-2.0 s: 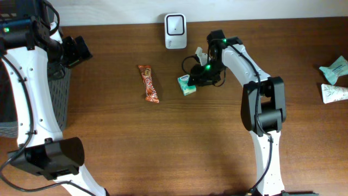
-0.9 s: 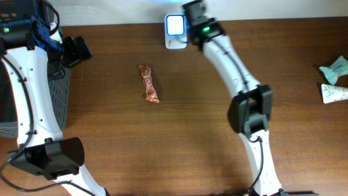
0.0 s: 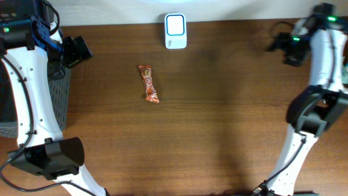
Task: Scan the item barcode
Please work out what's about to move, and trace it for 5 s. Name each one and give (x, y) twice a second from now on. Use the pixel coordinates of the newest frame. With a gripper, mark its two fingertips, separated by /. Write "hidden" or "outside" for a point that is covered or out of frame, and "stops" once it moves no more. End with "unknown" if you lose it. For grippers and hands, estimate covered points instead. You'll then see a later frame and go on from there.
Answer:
red candy bar: (148, 84) (148, 84) (163, 59) (194, 40) (231, 39) (332, 75) (326, 80) stops
robot's right gripper: (260, 48)/(276, 59) (144, 77)/(162, 71) (148, 79)/(148, 79) (188, 30)/(188, 30) (202, 32)/(202, 32) (339, 72)/(341, 77) outside (304, 89)/(340, 112) (307, 90)/(343, 114) (268, 113)/(298, 123) (248, 119)/(276, 118)

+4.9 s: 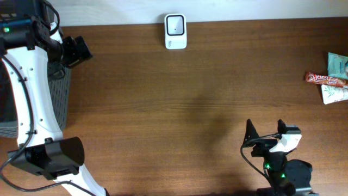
robot's left gripper: (64, 72)/(90, 56) (64, 72)/(90, 56) (64, 72)/(90, 56) (64, 72)/(90, 56) (64, 72)/(90, 56) (68, 77)/(96, 63) (84, 120)/(114, 116) (87, 122)/(117, 122) (88, 120)/(118, 121) (88, 124)/(118, 124) (88, 124)/(117, 123)

